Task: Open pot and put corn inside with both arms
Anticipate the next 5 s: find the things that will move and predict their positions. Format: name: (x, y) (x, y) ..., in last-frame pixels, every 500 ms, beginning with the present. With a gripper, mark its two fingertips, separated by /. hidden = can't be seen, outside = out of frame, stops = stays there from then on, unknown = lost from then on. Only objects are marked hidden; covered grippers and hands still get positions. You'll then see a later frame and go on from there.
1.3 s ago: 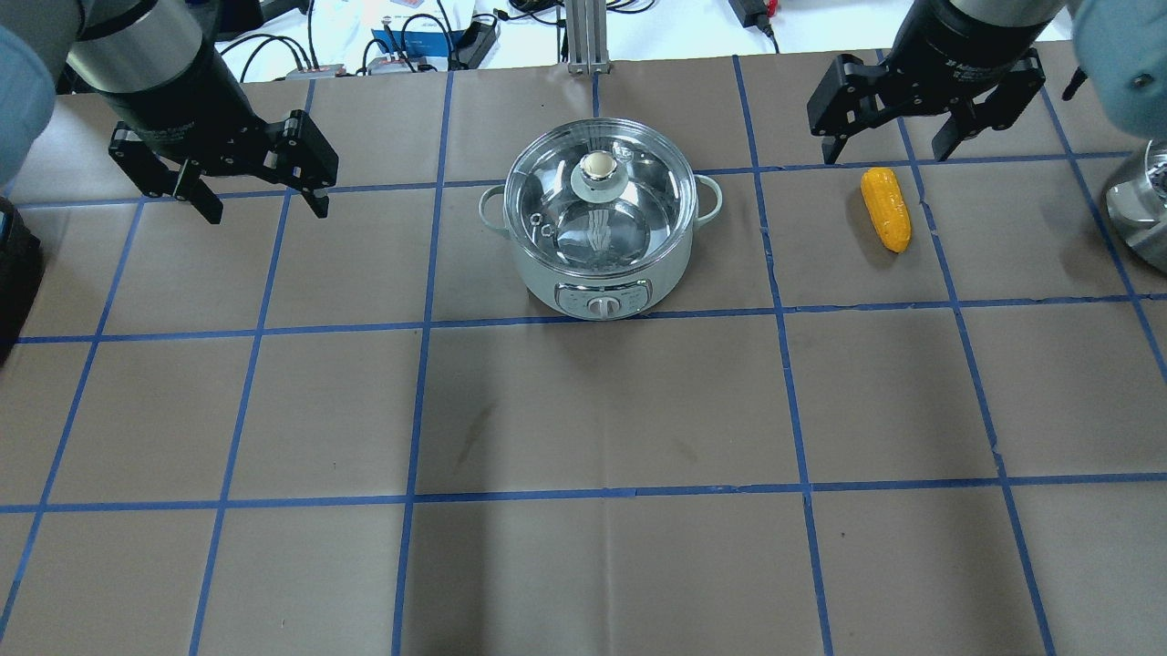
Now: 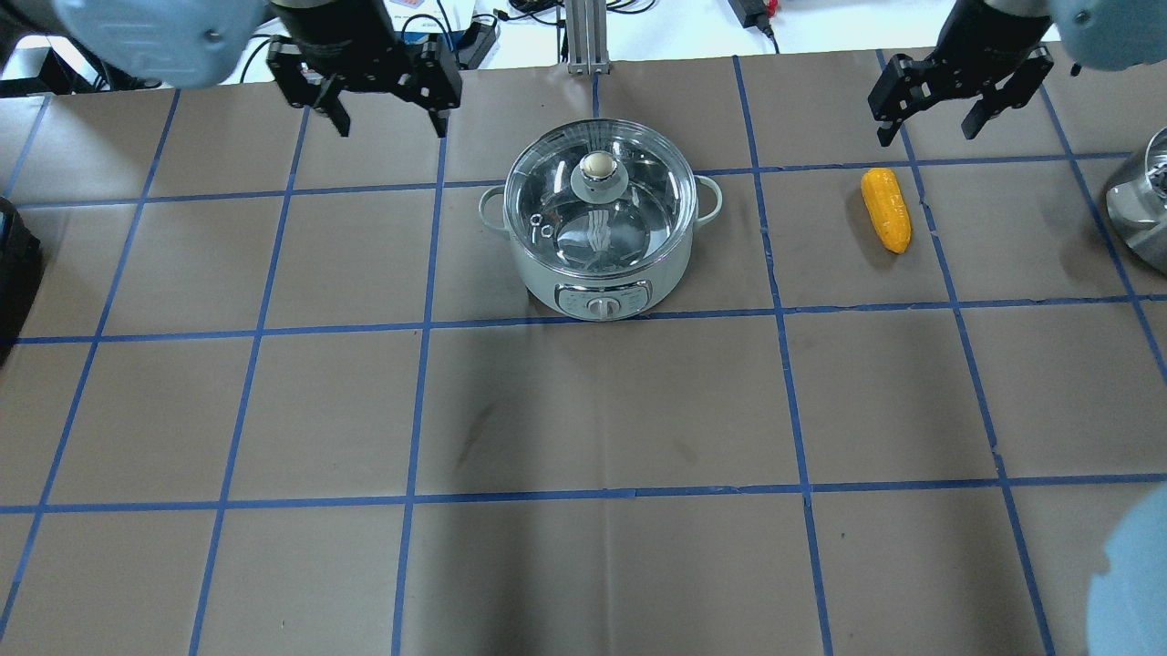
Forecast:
glass pot lid: (600, 193) (600, 193) (600, 193) (600, 193) (598, 188) (593, 178) (513, 190) (421, 205) (328, 220) (340, 236) (348, 248)
yellow corn cob: (886, 208) (886, 208) (886, 208) (907, 184) (910, 162) (900, 143) (809, 164) (703, 191) (598, 219) stops
robot's left gripper: (346, 129)/(434, 130) (512, 109)/(587, 101) (553, 132)/(622, 122) (564, 160)/(634, 152) (565, 168)/(628, 161) (574, 157)/(613, 153) (390, 89)/(432, 84) (303, 142)/(340, 138) (304, 200)/(337, 196) (312, 218)/(352, 213) (290, 192)/(356, 181)
robot's right gripper: (886, 136)/(965, 129) (867, 189)/(929, 182) (854, 212)/(905, 206) (874, 196)/(899, 194) (910, 140)/(940, 137) (882, 134)/(913, 131) (779, 140)/(810, 137) (613, 184)/(640, 182) (583, 205)/(617, 203) (597, 172)/(669, 166) (723, 175)/(816, 165)

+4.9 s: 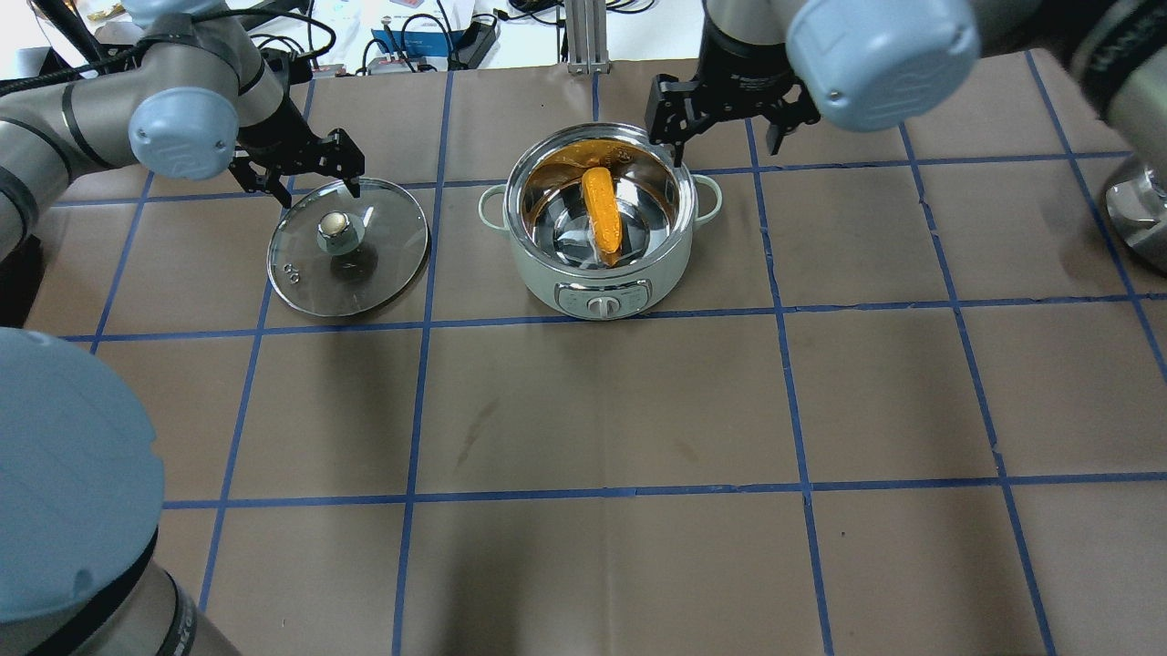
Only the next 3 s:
robot's left gripper: (291, 201)/(354, 191) (303, 170)/(379, 163) (329, 186)/(417, 186) (312, 219)/(403, 219) (293, 229)/(387, 230) stops
robot's right gripper: (681, 159)/(768, 149) (780, 210)/(877, 202) stops

